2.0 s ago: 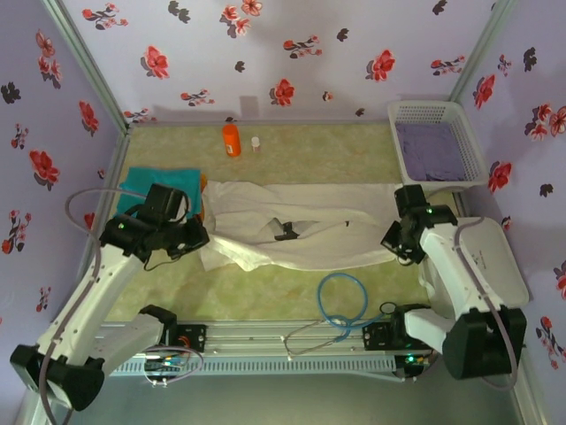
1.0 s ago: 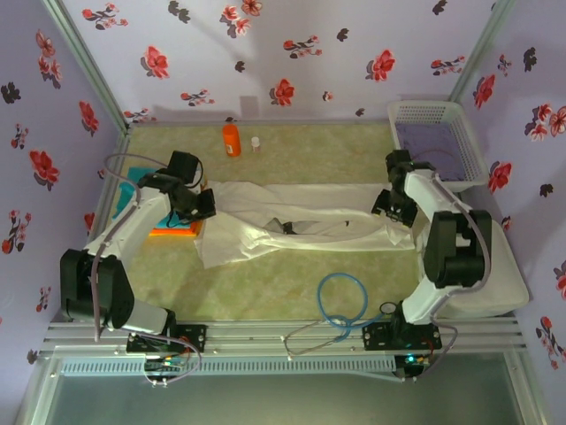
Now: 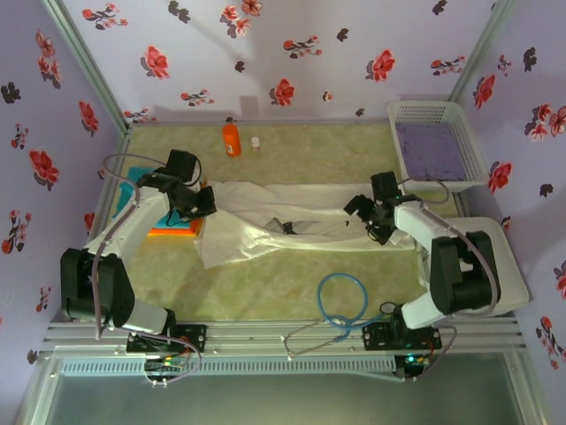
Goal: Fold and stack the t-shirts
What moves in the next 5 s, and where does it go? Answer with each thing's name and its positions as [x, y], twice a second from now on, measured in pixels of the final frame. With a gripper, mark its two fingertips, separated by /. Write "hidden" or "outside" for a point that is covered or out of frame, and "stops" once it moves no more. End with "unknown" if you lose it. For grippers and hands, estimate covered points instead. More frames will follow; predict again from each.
robot's left gripper: [212, 211]/[212, 211] [212, 212]/[212, 212] [215, 205]/[215, 205] [217, 187]/[217, 187] [221, 182]/[221, 182] [220, 179]/[231, 177] [225, 207]/[244, 201] [239, 213]/[254, 203] [244, 214]/[258, 203] [255, 199]/[267, 188] [263, 179]/[277, 171]
robot's right gripper: [351, 213]/[373, 234] [360, 192]/[382, 212] [364, 196]/[389, 214] [365, 199]/[390, 216] [365, 200]/[390, 217] [365, 201]/[390, 218] [365, 201]/[390, 218] [364, 208]/[389, 225] stops

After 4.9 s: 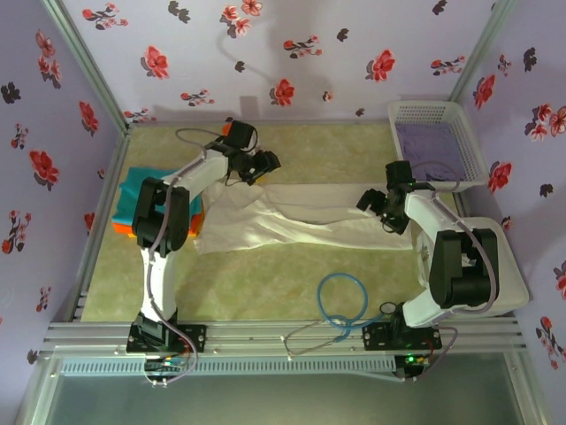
robot's left gripper: [264, 177]/[277, 169] [253, 195]/[263, 191] [249, 202]/[259, 200] [246, 203]/[259, 203] [247, 204]/[257, 206] [252, 208]/[256, 209] [264, 190]/[264, 190] [255, 190]/[265, 194] [235, 221]/[245, 220] [246, 215]/[253, 214] [276, 197]/[283, 197]
robot's right gripper: [364, 209]/[389, 225] [363, 209]/[388, 225] [363, 210]/[387, 225] [362, 211]/[387, 227] [362, 212]/[387, 228] [362, 212]/[387, 228] [362, 212]/[387, 228] [364, 207]/[388, 222] [361, 199]/[377, 207] [355, 212]/[368, 216] [330, 237]/[343, 242]

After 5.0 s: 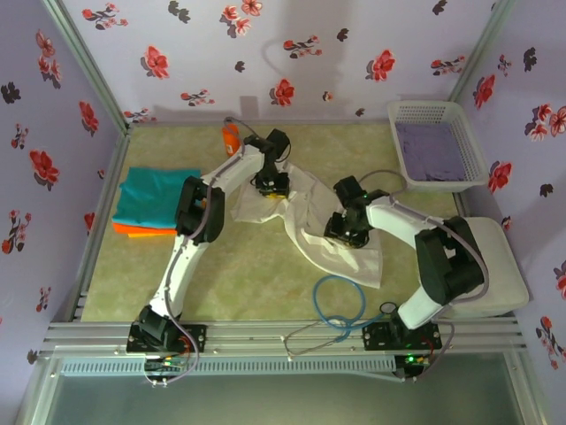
white t-shirt: [313, 219] [310, 218] [307, 218] [313, 213] [323, 204] [334, 196] [335, 195] [335, 195] [335, 196] [333, 200] [332, 203]
robot's left gripper: [276, 197]/[283, 197] [295, 196]/[303, 197] [291, 184]/[304, 185] [245, 204]/[261, 206] [226, 240]/[243, 240] [243, 252]/[258, 251] [276, 258]/[289, 257] [309, 270]/[320, 269] [321, 267]/[321, 267] [297, 264]/[297, 264] [282, 275]/[294, 275]
robot's right gripper: [330, 237]/[344, 242] [291, 251]/[305, 259] [305, 204]/[330, 214] [299, 182]/[323, 183] [291, 177]/[313, 177] [323, 143]/[344, 151] [333, 139]/[360, 151] [356, 209]/[382, 222] [367, 228]/[394, 243] [359, 245]/[382, 259] [355, 270]/[375, 282]

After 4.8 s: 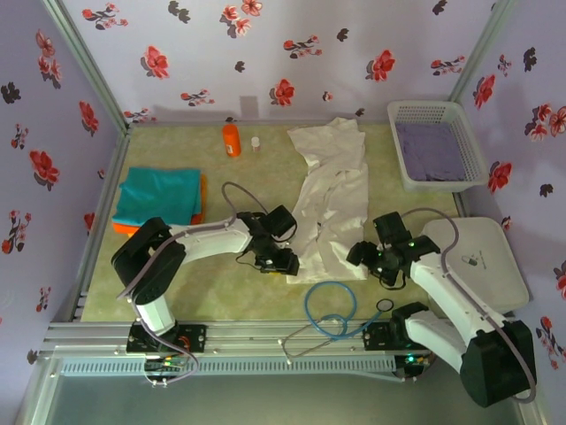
white t-shirt: [332, 203] [332, 204] [333, 205] [334, 208] [336, 210] [337, 213] [340, 217] [338, 207] [336, 195] [335, 189] [334, 188]
robot's left gripper: [281, 272]/[293, 273] [291, 273]/[301, 273] [288, 277]/[301, 276] [288, 280]/[299, 279] [300, 269]/[300, 269] [293, 287]/[293, 287] [310, 283]/[310, 283] [304, 239]/[304, 239] [304, 206]/[304, 206] [305, 188]/[305, 188] [294, 176]/[302, 172]
robot's right gripper: [353, 260]/[375, 274] [354, 269]/[368, 278] [365, 280]/[365, 280] [365, 284]/[365, 284] [368, 274]/[368, 274] [375, 289]/[375, 289] [377, 292]/[377, 292] [375, 264]/[375, 264] [376, 220]/[376, 220] [370, 195]/[370, 195] [360, 181]/[371, 199]

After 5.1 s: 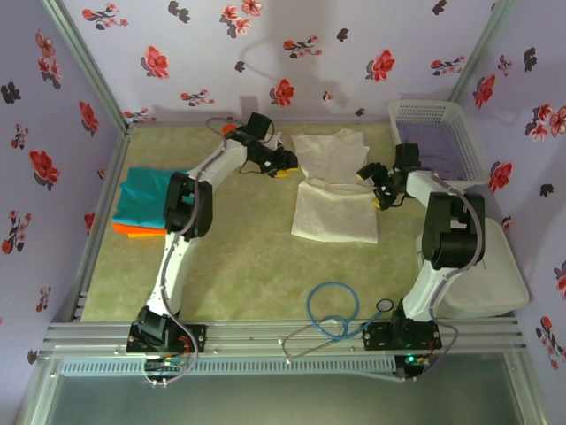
white t-shirt: [334, 188] [334, 188] [334, 188] [333, 189] [324, 195] [316, 202] [311, 206] [309, 210] [306, 213] stops
robot's left gripper: [290, 173]/[298, 169] [277, 211]/[286, 207] [294, 233]/[304, 229] [286, 236]/[298, 232] [299, 227]/[300, 227] [274, 231]/[274, 231] [271, 263]/[271, 263] [268, 266]/[276, 262] [266, 269]/[276, 263] [270, 268]/[270, 268] [265, 268]/[265, 268]
robot's right gripper: [360, 178]/[373, 199] [368, 187]/[383, 209] [367, 222]/[383, 242] [369, 222]/[386, 242] [371, 226]/[388, 245] [362, 235]/[380, 253] [354, 253]/[367, 266] [346, 259]/[357, 269] [343, 263]/[351, 270] [347, 266]/[347, 266] [350, 265]/[350, 265]

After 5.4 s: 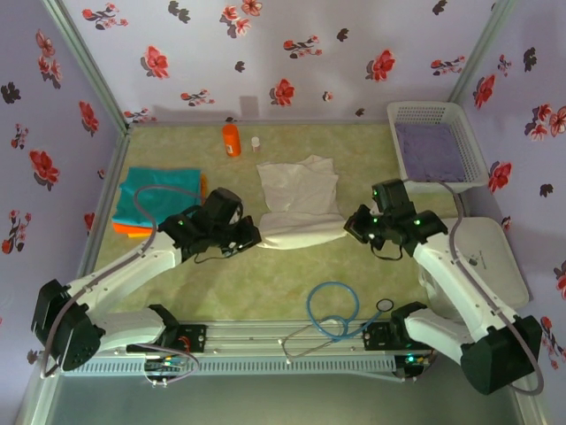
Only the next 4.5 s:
white t-shirt: [301, 204] [299, 196] [300, 197] [300, 197] [300, 192] [300, 187] [301, 183] stops
robot's left gripper: [259, 239]/[259, 239] [255, 218]/[255, 218] [256, 209]/[256, 209] [256, 202]/[256, 202] [258, 185]/[258, 185] [258, 171]/[258, 171] [257, 167]/[257, 167] [240, 158]/[248, 149] [258, 204]/[268, 197] [272, 211]/[281, 206]
robot's right gripper: [347, 228]/[347, 228] [347, 214]/[347, 214] [346, 203]/[346, 203] [346, 193]/[346, 193] [345, 178]/[345, 178] [339, 160]/[339, 160] [334, 154]/[334, 154] [322, 132]/[337, 150] [338, 173]/[355, 186] [340, 191]/[352, 199]

